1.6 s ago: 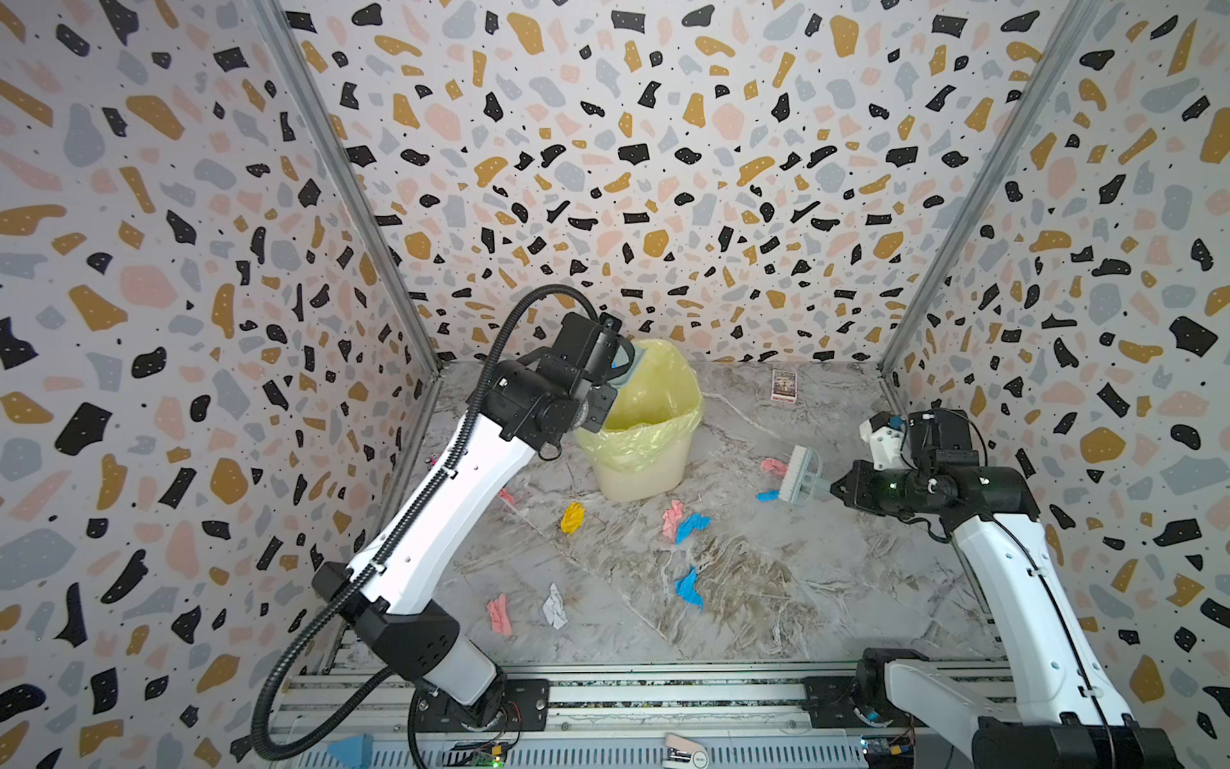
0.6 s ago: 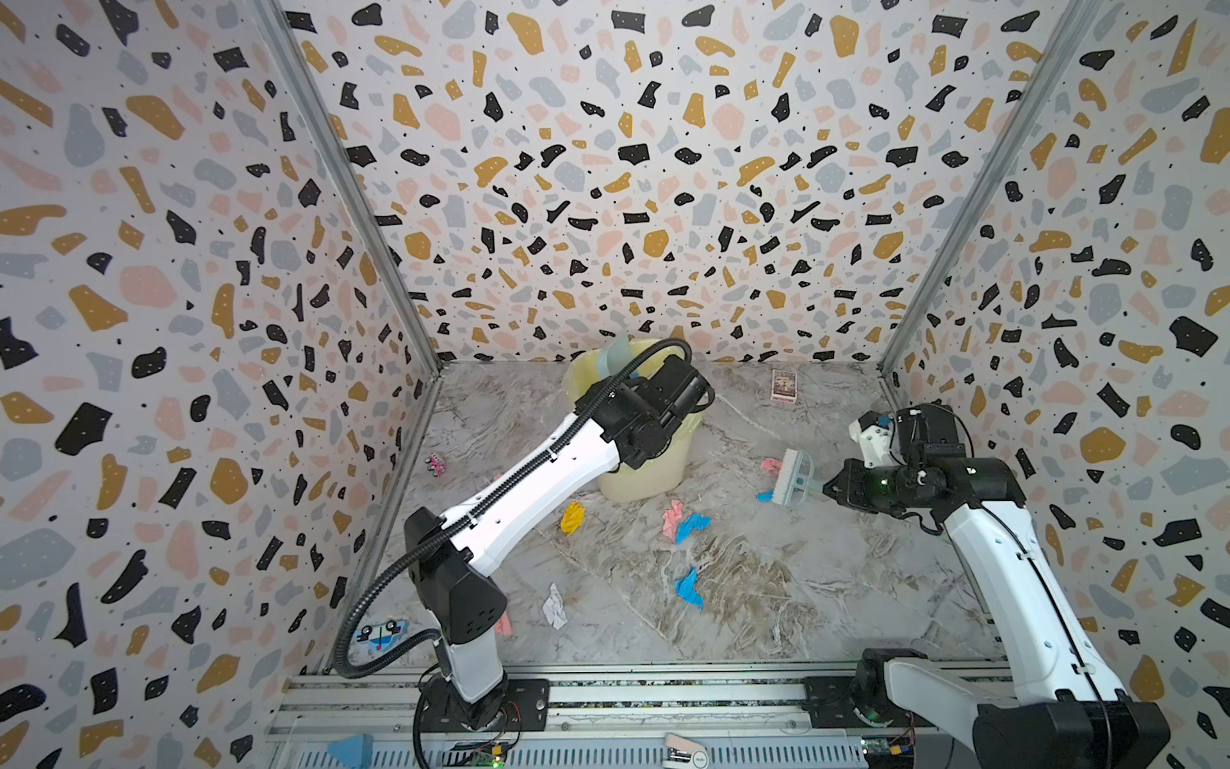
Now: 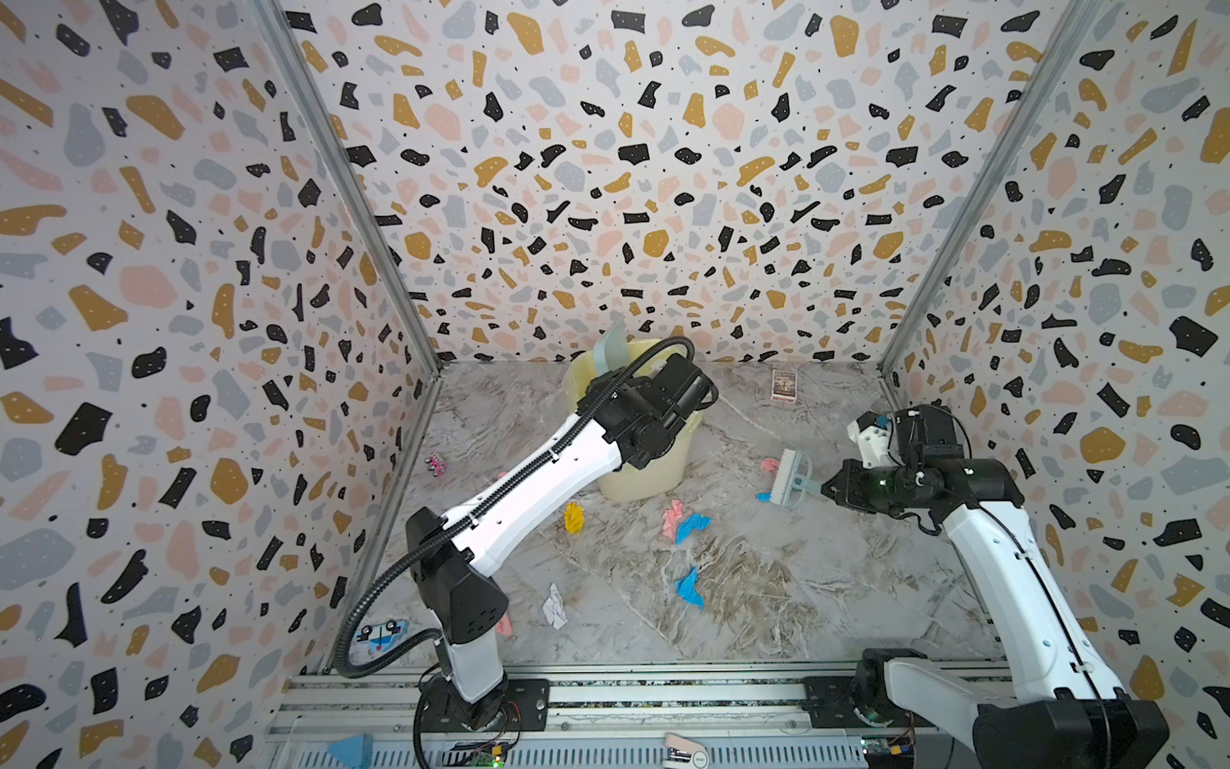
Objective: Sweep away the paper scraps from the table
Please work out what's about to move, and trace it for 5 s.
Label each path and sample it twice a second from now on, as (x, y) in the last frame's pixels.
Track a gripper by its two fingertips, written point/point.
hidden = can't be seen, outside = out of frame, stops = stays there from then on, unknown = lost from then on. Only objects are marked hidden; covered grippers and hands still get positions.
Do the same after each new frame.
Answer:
pale blue-green dustpan: (609, 356) (695, 414) (780, 473) (773, 521) (767, 540) (761, 545) (751, 549) (745, 546) (742, 537) (742, 528) (744, 527)
small hand brush: (794, 481) (821, 458) (848, 434) (826, 444) (805, 452) (788, 458) (780, 465) (779, 469) (774, 473) (769, 483) (774, 493)
blue paper scrap: (767, 496) hidden hidden (778, 490) (777, 491) (774, 493) (769, 497) (766, 500) (762, 501) (758, 508) (762, 526)
left gripper: (613, 388)/(621, 396) (679, 436)/(687, 445) (746, 484)/(753, 494) (741, 523)/(747, 533) (736, 540)/(742, 550) (732, 544)/(738, 554) (727, 547)/(733, 557) (723, 545)/(729, 554) (721, 539)/(726, 548) stops
right gripper: (821, 484)/(821, 492) (832, 470)/(831, 479) (844, 456)/(842, 465) (823, 463)/(820, 471) (807, 466)/(803, 474) (794, 470)/(791, 477) (789, 477)/(785, 485) (790, 482)/(786, 489) (785, 485)/(781, 493) (780, 494)/(776, 502) (783, 504)/(779, 511)

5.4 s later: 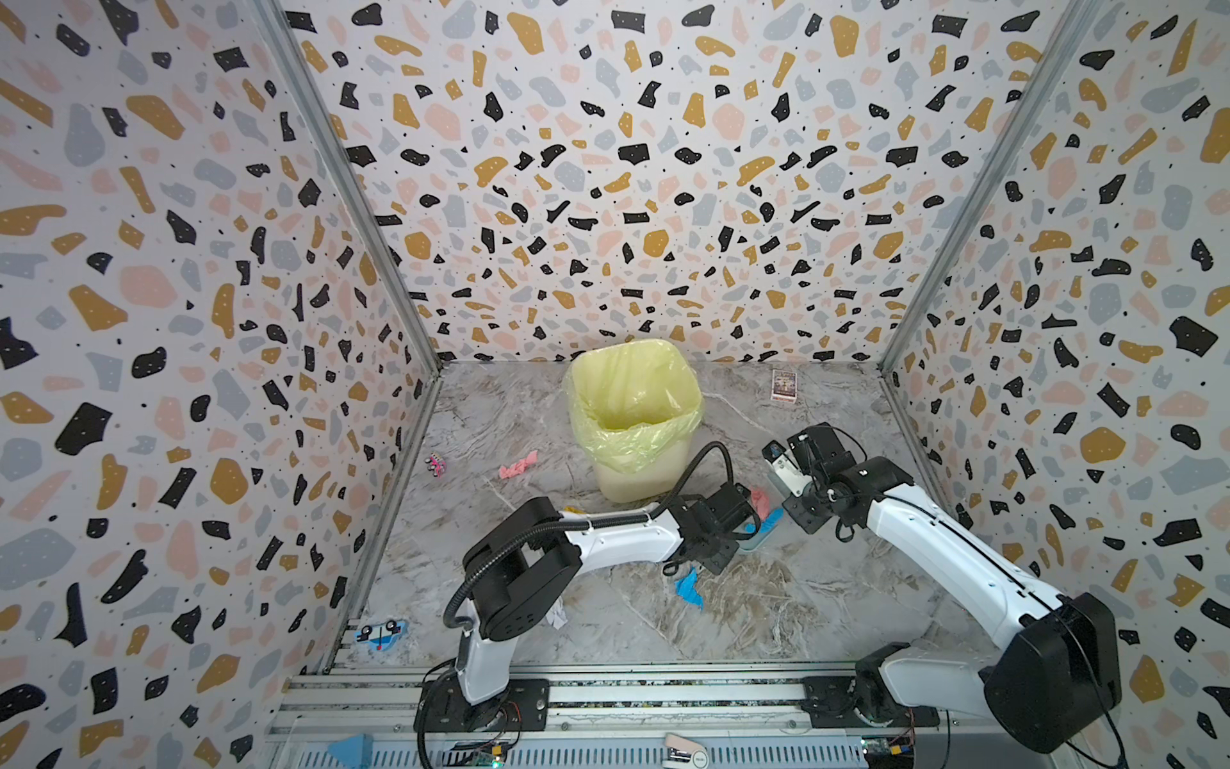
pale blue-green dustpan: (744, 527) (744, 527) (744, 527) (744, 526) (746, 522) (762, 500) (775, 469) (723, 415) (664, 373) (621, 361) (603, 355)
small hand brush: (788, 490) (778, 489) (766, 488) (766, 483) (778, 472) (801, 449) stops
blue paper scrap: (767, 523) (756, 527) (750, 530) (750, 530) (750, 525) (758, 501) (772, 477) (721, 422) (661, 380) hidden hidden
left gripper: (723, 533)/(728, 542) (723, 533)/(728, 542) (723, 533)/(728, 542) (723, 532)/(728, 541) (723, 529)/(729, 538) (731, 513)/(738, 522) (739, 489)/(747, 498) (688, 437)/(697, 445) (633, 396)/(643, 404) (605, 384)/(614, 390) (601, 380)/(610, 386)
right gripper: (796, 504)/(792, 511) (786, 500)/(783, 508) (776, 496)/(772, 504) (777, 493)/(773, 500) (793, 487)/(789, 495) (826, 468)/(822, 476) stops

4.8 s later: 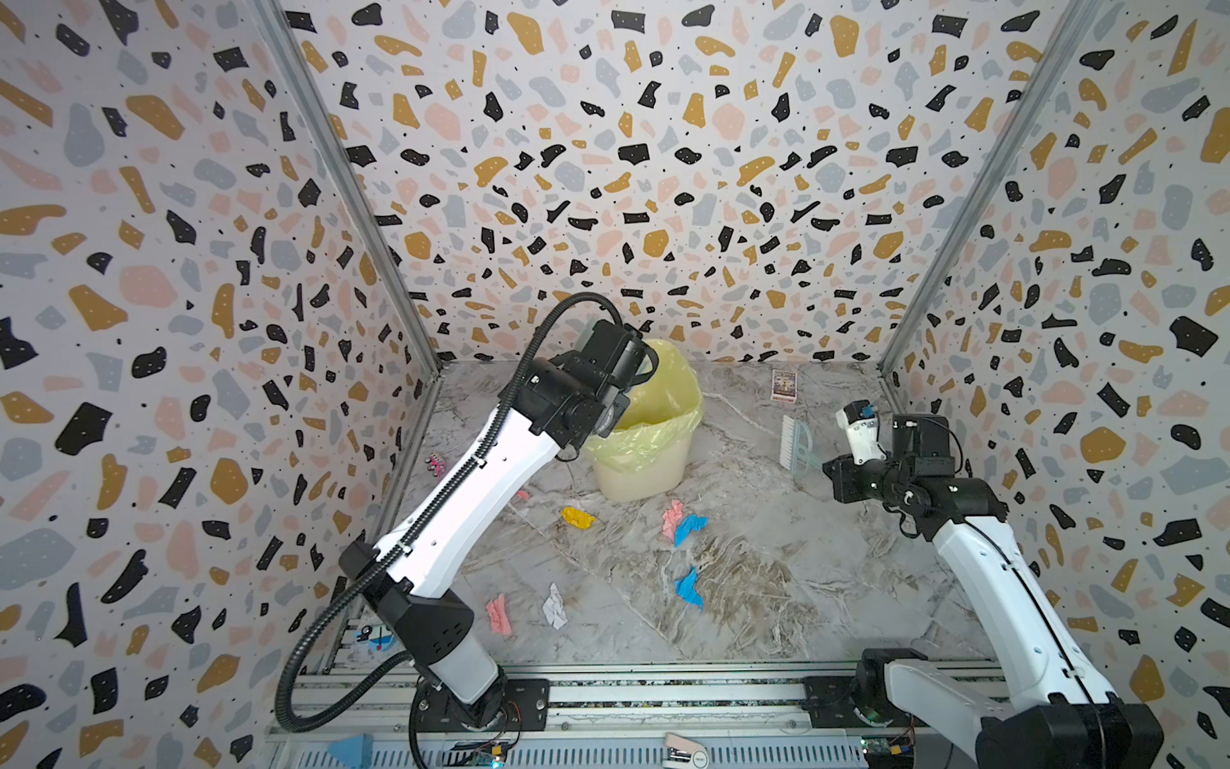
pale blue-green dustpan: (603, 358) (602, 350) (609, 367) (616, 368) (627, 358) (658, 377) (692, 463) (694, 540) (678, 590) (665, 621) (673, 623)
small hand brush: (799, 450) (798, 450) (794, 450) (791, 452) (782, 459) (727, 508) (685, 571) (725, 564) (732, 555) (720, 558) (713, 558)
left gripper: (600, 381)/(609, 386) (603, 379)/(613, 384) (613, 394)/(621, 402) (619, 401)/(627, 409) (625, 393)/(635, 399) (634, 411)/(643, 417) (652, 491)/(661, 499) (652, 560)/(659, 569) (642, 602)/(648, 611) (639, 625)/(645, 635) (650, 627)/(655, 636)
right gripper: (824, 463)/(823, 471) (823, 463)/(821, 471) (821, 463)/(819, 471) (818, 465)/(816, 473) (809, 472)/(808, 479) (758, 510)/(758, 517) (722, 567)/(723, 574) (750, 557)/(751, 565) (752, 546)/(755, 554) (731, 548)/(735, 556) (719, 550)/(722, 558)

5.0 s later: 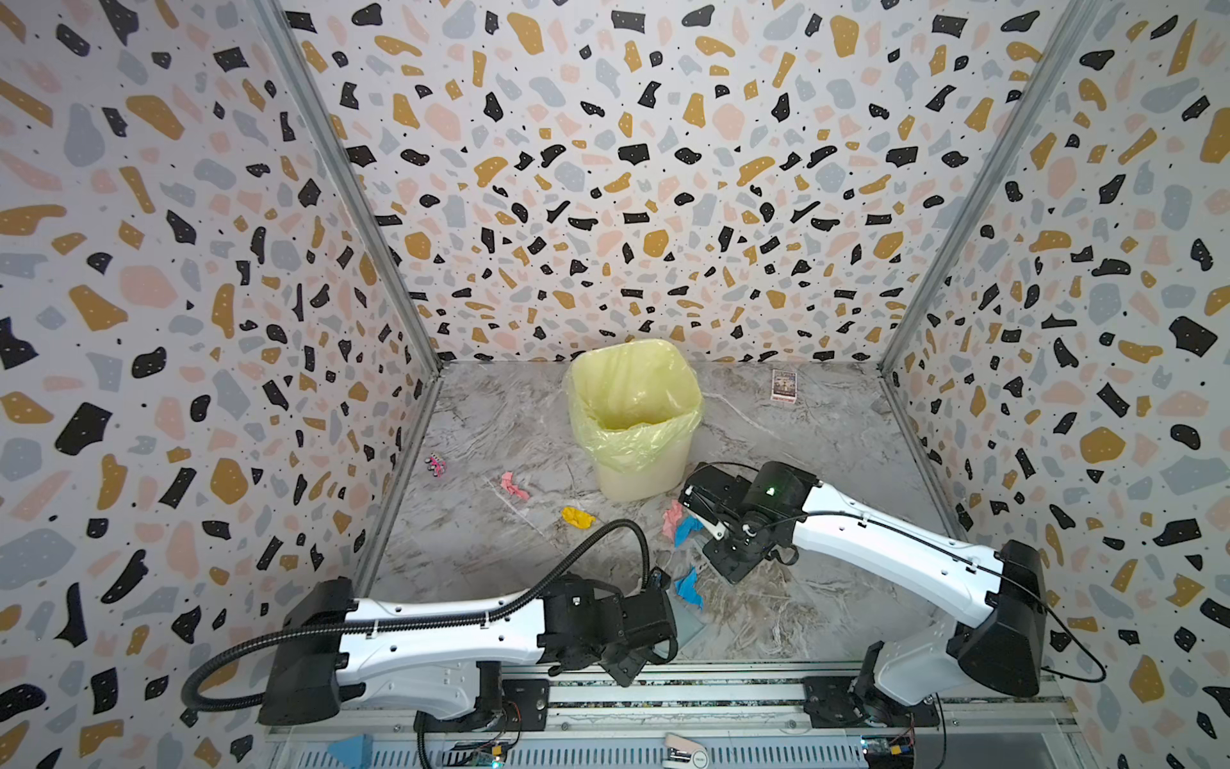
pale blue-green dustpan: (673, 623) (675, 623) (675, 619) (671, 619) (671, 619) (671, 614) (671, 597) (692, 546) (704, 485) (643, 407) (620, 382)
small hand brush: (713, 558) (711, 559) (692, 575) (686, 575) (690, 574) (689, 577) (712, 532) (751, 509) stops
blue paper scrap: (688, 588) (688, 588) (684, 600) (678, 616) (676, 617) hidden (667, 602) (688, 557) (698, 501) (645, 426) hidden
left gripper: (650, 627)/(655, 636) (652, 627)/(657, 636) (652, 627)/(657, 636) (648, 627)/(654, 636) (648, 626)/(653, 636) (647, 623)/(653, 633) (641, 615)/(649, 625) (651, 572)/(658, 581) (660, 517)/(669, 525) (613, 435)/(623, 442) (600, 404)/(610, 410)
right gripper: (719, 550)/(723, 558) (717, 550)/(721, 558) (701, 563)/(705, 571) (701, 562)/(705, 569) (705, 562)/(709, 570) (703, 566)/(706, 573) (738, 530)/(739, 538) (779, 512)/(779, 520) stops

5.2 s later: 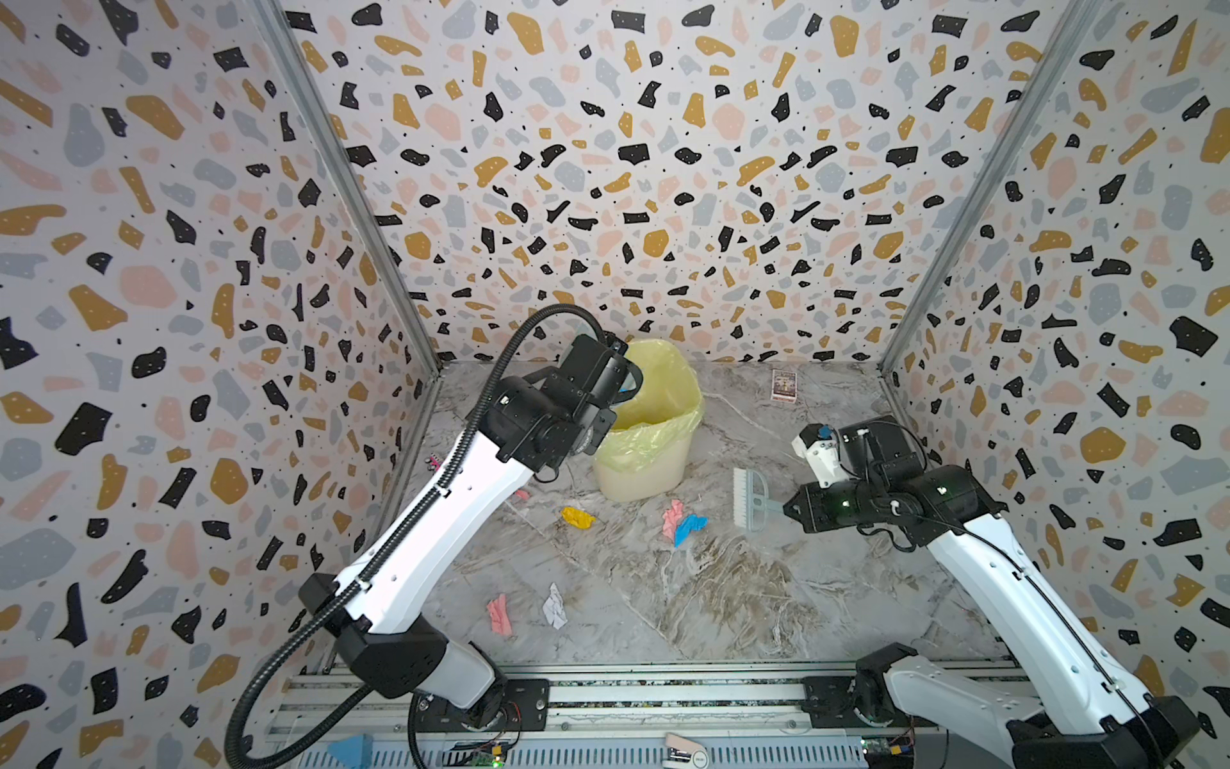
pale blue-green dustpan: (615, 377) (607, 373) (606, 371) (602, 369) (598, 366) (607, 355) (645, 373) (666, 472) (653, 531) (655, 565) (659, 582)
small hand brush: (753, 500) (753, 502) (753, 501) (753, 500) (752, 500) (753, 502) (744, 513) (730, 512) (732, 511) (731, 528) (721, 541)
left gripper: (598, 396)/(607, 402) (609, 394)/(617, 402) (610, 402)/(617, 409) (605, 402)/(613, 410) (600, 403)/(608, 411) (603, 393)/(613, 399) (630, 411)/(640, 417) (640, 502)/(650, 510) (628, 555)/(637, 563) (628, 584)/(637, 592) (630, 598)/(638, 607)
right gripper: (782, 504)/(782, 511) (782, 504)/(782, 511) (783, 504)/(783, 511) (784, 504)/(784, 511) (782, 504)/(782, 512) (784, 507)/(784, 515) (773, 517)/(771, 525) (753, 515)/(753, 523) (744, 515)/(741, 523) (737, 526)/(733, 534) (726, 537)/(722, 545)

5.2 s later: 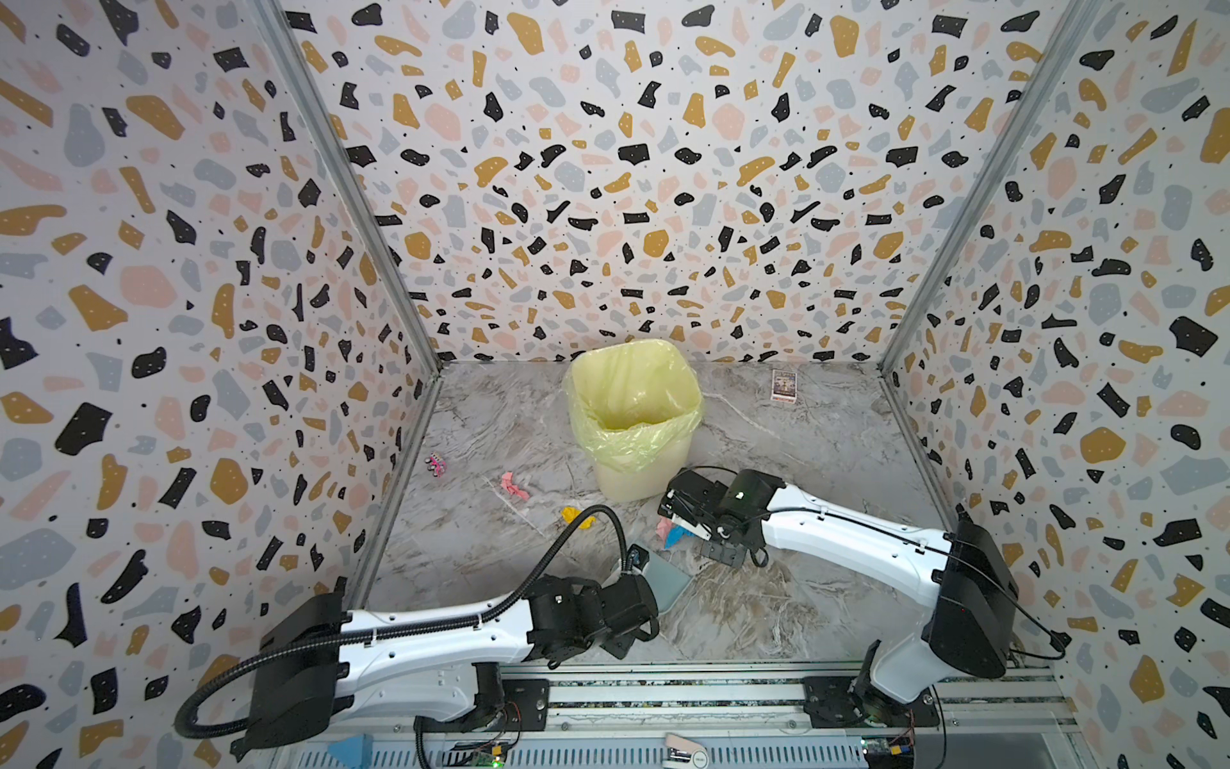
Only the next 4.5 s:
small hand brush: (715, 546) (710, 548) (705, 542) (692, 541) (682, 543) (681, 540) (680, 542) (680, 542) (678, 546) (663, 560)
blue paper scrap: (678, 534) (672, 538) (669, 540) (665, 544) (661, 549) (661, 551) (660, 552) (659, 552) (661, 558) (649, 576)
pink paper scrap: (665, 525) (659, 527) (656, 527) (653, 533) (651, 539) (653, 538) (653, 540) (652, 540) (652, 548) (640, 567)
right gripper: (721, 542)/(717, 550) (716, 545)/(712, 552) (710, 539)/(706, 546) (697, 538)/(693, 545) (688, 539)/(684, 547) (687, 536)/(683, 544) (686, 538)/(682, 546) (686, 538)/(682, 546) (684, 542)/(680, 550) (669, 554)/(665, 562)

